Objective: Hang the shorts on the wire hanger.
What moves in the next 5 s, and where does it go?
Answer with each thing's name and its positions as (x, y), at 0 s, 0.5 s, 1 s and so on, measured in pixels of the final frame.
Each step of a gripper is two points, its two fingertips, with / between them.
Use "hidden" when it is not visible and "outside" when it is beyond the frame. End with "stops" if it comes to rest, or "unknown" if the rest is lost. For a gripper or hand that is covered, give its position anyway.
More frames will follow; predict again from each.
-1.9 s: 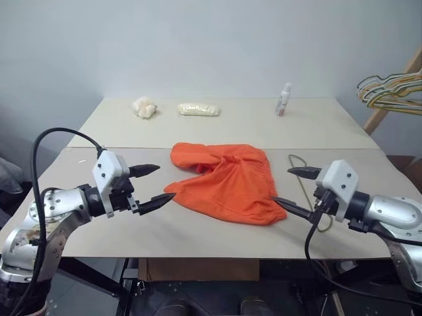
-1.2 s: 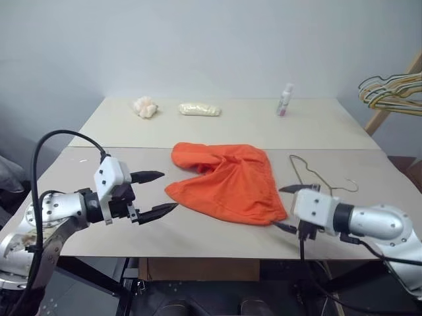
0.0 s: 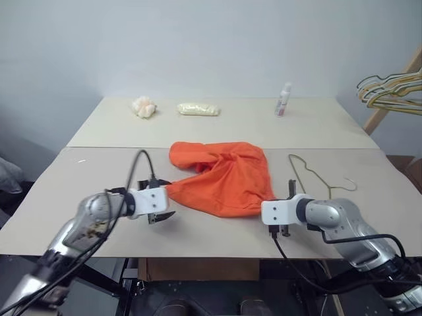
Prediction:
orange shorts: (226, 179) (218, 184) (210, 188) (208, 160) (212, 33) (198, 123) (187, 187) (192, 203) (195, 211) (195, 214) (195, 215)
olive green wire hanger: (318, 190) (309, 187) (300, 184) (298, 182) (297, 179) (284, 177) (284, 178) (295, 181) (307, 185) (304, 185) (294, 146)
left gripper: (173, 184)/(176, 211) (163, 200)/(165, 219) (153, 217)/(154, 227) (152, 202)/(151, 206) outside outside (146, 235)/(145, 239) (153, 236)/(151, 248) (170, 184)/(173, 222) (183, 172)/(191, 208) (188, 152)/(199, 185)
right gripper: (269, 207)/(268, 213) (267, 205)/(266, 210) (264, 203)/(265, 208) (264, 146)/(265, 150) (272, 2)/(273, 7) (253, 115)/(254, 120) (244, 197)/(247, 203) (269, 211)/(266, 222) (311, 178)/(298, 199) (312, 192)/(312, 206) (318, 177)/(318, 184)

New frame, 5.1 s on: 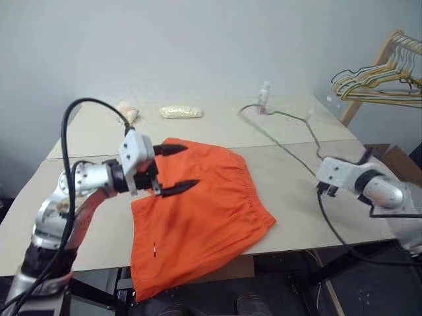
orange shorts: (195, 215) (183, 220) (173, 223) (175, 221) (179, 219) (184, 217) (187, 216) (187, 217) (194, 215) (203, 211) (205, 211)
olive green wire hanger: (292, 136) (248, 144) (243, 144) (243, 149) (242, 156) (242, 156) (253, 164) (292, 188) (297, 199) (312, 201) (312, 207)
left gripper: (188, 147)/(200, 180) (202, 143)/(212, 167) (212, 169)/(215, 184) (209, 173)/(211, 180) (203, 174)/(204, 177) (204, 173)/(204, 177) (205, 171)/(207, 184) (194, 164)/(201, 191) (189, 167)/(196, 197) stops
right gripper: (319, 172)/(319, 178) (288, 136)/(288, 139) (284, 136)/(285, 139) (285, 132)/(283, 147) (284, 130)/(280, 161) (275, 157)/(273, 171) (277, 185)/(276, 188) (302, 219)/(302, 222) (304, 233)/(304, 236) (315, 234)/(315, 236) (315, 243)/(315, 246)

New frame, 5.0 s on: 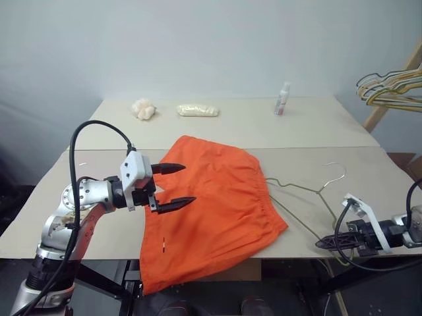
orange shorts: (205, 211) (205, 211) (203, 210) (197, 209) (197, 209) (199, 209) (195, 208) (191, 208) (199, 201) (187, 201) (177, 211)
olive green wire hanger: (312, 207) (315, 206) (308, 205) (291, 197) (291, 203) (277, 190) (266, 188) (258, 185) (270, 165) (230, 143) (216, 158)
left gripper: (186, 167)/(196, 197) (189, 171)/(197, 203) (188, 172)/(197, 204) (188, 173)/(196, 204) (185, 174)/(193, 205) (184, 174)/(192, 205) (185, 174)/(193, 207) (184, 177)/(191, 209) (185, 174)/(193, 207) (167, 129)/(171, 165) (181, 139)/(174, 171)
right gripper: (315, 243)/(315, 246) (317, 240)/(317, 242) (313, 241)/(313, 244) (295, 230)/(295, 232) (303, 238)/(303, 240) (283, 223)/(283, 225) (272, 219)/(272, 221) (262, 215)/(263, 217) (272, 196)/(272, 199) (253, 174)/(253, 177) (247, 180)/(247, 184)

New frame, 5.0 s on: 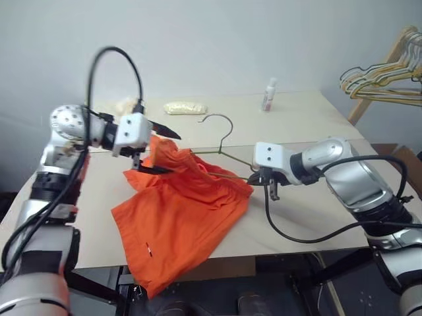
orange shorts: (177, 211) (168, 216) (168, 216) (169, 215) (167, 218) (166, 218) (184, 218) (201, 217) (202, 218) (204, 217) (205, 215)
olive green wire hanger: (216, 158) (215, 158) (212, 155) (210, 149) (213, 146) (212, 145) (208, 154) (204, 163) (202, 169) (199, 173) (196, 176)
left gripper: (181, 139)/(174, 171) (178, 172)/(177, 175) (178, 170)/(177, 173) (180, 168)/(179, 171) (183, 167)/(181, 169) (182, 167)/(181, 169) (178, 173)/(177, 175) (174, 179)/(173, 182) (172, 185)/(171, 188) (168, 182)/(167, 185) (165, 187)/(164, 190)
right gripper: (247, 180)/(247, 184) (248, 180)/(247, 184) (278, 163)/(269, 179) (323, 174)/(305, 192) (243, 193)/(228, 203) (231, 200)/(229, 203) (249, 195)/(249, 198) (268, 190)/(268, 193) (269, 189)/(269, 192) (270, 191)/(270, 194) (264, 181)/(264, 184)

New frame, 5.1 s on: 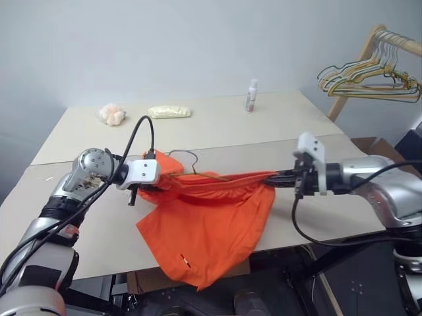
orange shorts: (206, 214) (199, 219) (208, 211) (213, 211) (213, 213) (241, 212) (319, 175) (360, 171) (363, 186) (373, 199) (369, 204)
olive green wire hanger: (196, 177) (194, 184) (204, 169) (212, 165) (215, 165) (275, 160) (381, 135) hidden hidden hidden hidden
left gripper: (164, 188)/(163, 191) (162, 194)/(160, 196) (171, 181)/(169, 184) (179, 176)/(177, 178) (182, 180)/(181, 182) (176, 138)/(183, 165) (217, 80)/(236, 104) (224, 81)/(244, 107) (218, 89)/(237, 115) (218, 92)/(238, 119) (196, 112)/(217, 136)
right gripper: (262, 179)/(262, 182) (256, 178)/(253, 192) (261, 165)/(251, 187) (251, 176)/(249, 187) (251, 186)/(250, 190) (290, 203)/(290, 207) (358, 167)/(357, 171) (397, 153)/(397, 157) (417, 166)/(417, 170) outside (359, 72)/(356, 109)

